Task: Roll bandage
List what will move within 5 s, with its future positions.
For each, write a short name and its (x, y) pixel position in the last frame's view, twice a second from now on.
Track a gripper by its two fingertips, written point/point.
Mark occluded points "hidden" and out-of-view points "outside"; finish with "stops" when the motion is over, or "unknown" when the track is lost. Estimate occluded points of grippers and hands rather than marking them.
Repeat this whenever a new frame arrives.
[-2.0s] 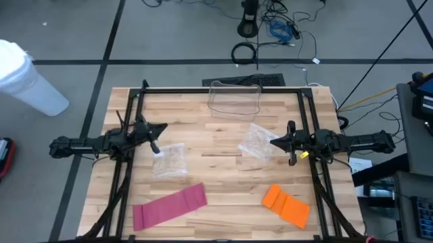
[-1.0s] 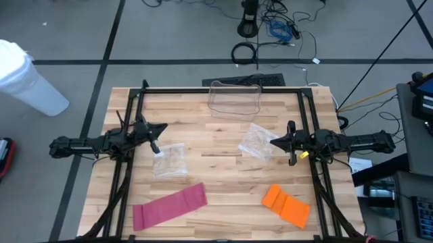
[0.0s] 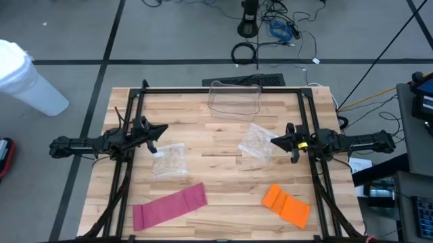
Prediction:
robot's left gripper: (169, 126)/(169, 127) (172, 137)/(172, 138) (170, 149)/(169, 150) (174, 161)/(174, 162) (174, 173)/(174, 174) (168, 186)/(168, 187) (146, 204)/(146, 205) (137, 211)/(140, 213) (129, 211)/(140, 218) (130, 206)/(141, 213) (132, 205)/(140, 210)
robot's right gripper: (270, 141)/(270, 141) (266, 150)/(266, 150) (245, 153)/(245, 153) (211, 163)/(211, 163) (200, 180)/(199, 175) (198, 183)/(197, 176) (199, 183)/(197, 177) (203, 190)/(201, 183) (204, 191)/(202, 185) (206, 193)/(204, 186) (206, 196)/(204, 189)

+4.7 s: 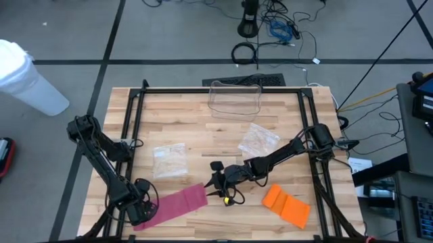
pink elastic bandage: (170, 207) (171, 207) (171, 207) (172, 207) (172, 206) (172, 206) (173, 206) (173, 205) (175, 202) (177, 196) (189, 188)
robot's left gripper: (130, 203)/(142, 210) (133, 206)/(139, 210) (146, 202)/(147, 203) (152, 191)/(152, 191) (145, 214)/(146, 214) (134, 218)/(145, 221) (134, 218)/(151, 221) (134, 216)/(147, 219) (142, 212)/(147, 214) (152, 185)/(155, 189) (182, 167)/(183, 172)
robot's right gripper: (206, 195)/(204, 188) (207, 196)/(205, 189) (206, 194)/(204, 187) (205, 191)/(204, 184) (208, 179)/(208, 172) (209, 176)/(208, 169) (210, 171)/(209, 165) (210, 171)/(209, 165) (210, 171)/(209, 165) (222, 162)/(221, 154) (238, 157)/(238, 150)

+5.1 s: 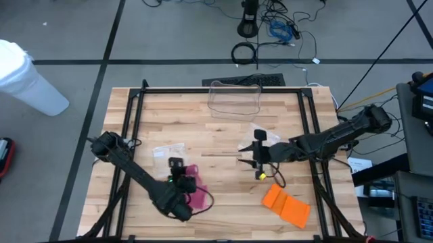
pink elastic bandage: (192, 187) (205, 183) (210, 182) (211, 180) (211, 180) (211, 174) (214, 170) (218, 169) (226, 175) (228, 174) (229, 172)
robot's left gripper: (187, 166)/(187, 171) (212, 165)/(210, 171) (217, 163)/(216, 169) (220, 163)/(218, 169) (221, 161)/(219, 168) (216, 154)/(215, 161) (202, 146)/(203, 153) (193, 149)/(196, 155) (207, 162)/(209, 169) (213, 160)/(215, 168) (217, 161)/(219, 169)
robot's right gripper: (238, 160)/(239, 153) (232, 170)/(232, 163) (229, 168)/(229, 160) (226, 165)/(226, 158) (226, 164)/(226, 163) (225, 155)/(225, 155) (226, 146)/(226, 146) (231, 148)/(231, 148) (238, 154)/(238, 154) (239, 158)/(239, 158) (239, 153)/(239, 153)

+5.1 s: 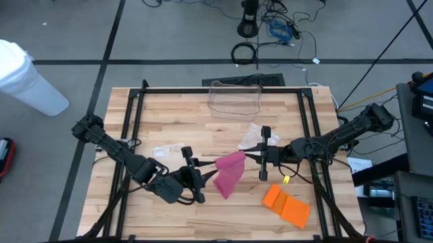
pink elastic bandage: (229, 172) (228, 168) (230, 170) (231, 171) (227, 171) (227, 171) (223, 170) (222, 170) (221, 169) (220, 170) (220, 173)
robot's left gripper: (216, 160)/(219, 167) (211, 157)/(214, 164) (202, 148)/(204, 154) (213, 159)/(213, 166) (211, 153)/(213, 160) (213, 157)/(213, 158) (206, 158)/(206, 158) (206, 158)/(206, 158) (205, 157)/(205, 157) (205, 160)/(205, 161) (206, 163)/(206, 164)
robot's right gripper: (239, 150)/(239, 150) (239, 147)/(239, 147) (245, 148)/(245, 148) (238, 150)/(238, 150) (229, 154)/(229, 154) (231, 153)/(231, 152) (235, 163)/(235, 153) (219, 171)/(219, 161) (217, 169)/(217, 169) (218, 177)/(218, 177) (232, 186)/(233, 175)

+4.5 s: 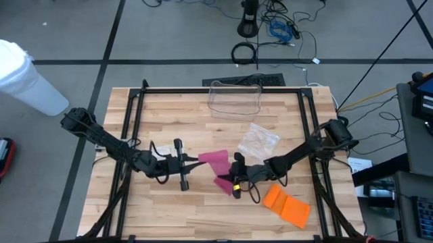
robot's left gripper: (205, 160)/(205, 161) (206, 163)/(206, 164) (204, 157)/(205, 158) (207, 157)/(207, 158) (207, 157)/(207, 158) (208, 152)/(208, 153) (209, 156)/(209, 156) (210, 155)/(210, 156) (209, 156)/(209, 157) (210, 153)/(209, 162) (210, 152)/(209, 160)
robot's right gripper: (218, 177)/(218, 177) (232, 186)/(233, 175) (234, 164)/(236, 152) (232, 154)/(234, 143) (234, 156)/(234, 147) (231, 154)/(232, 146) (230, 155)/(230, 146) (230, 152)/(230, 146) (223, 152)/(223, 148) (226, 149)/(226, 149) (227, 151)/(227, 151)

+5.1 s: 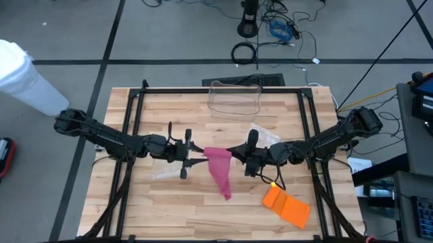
robot's left gripper: (210, 152)/(210, 158) (210, 153)/(210, 155) (209, 158)/(209, 159) (208, 162)/(208, 163) (208, 161)/(208, 162) (208, 161)/(208, 162) (208, 157)/(208, 158) (208, 156)/(208, 158) (208, 155)/(208, 157) (206, 161)/(206, 162) (208, 158)/(208, 159)
robot's right gripper: (227, 151)/(227, 151) (229, 147)/(230, 143) (238, 160)/(237, 154) (234, 165)/(233, 158) (231, 162)/(230, 156) (231, 162)/(230, 156) (235, 166)/(234, 159) (230, 154)/(231, 147) (229, 152)/(229, 151) (229, 145)/(229, 145) (234, 155)/(234, 148)

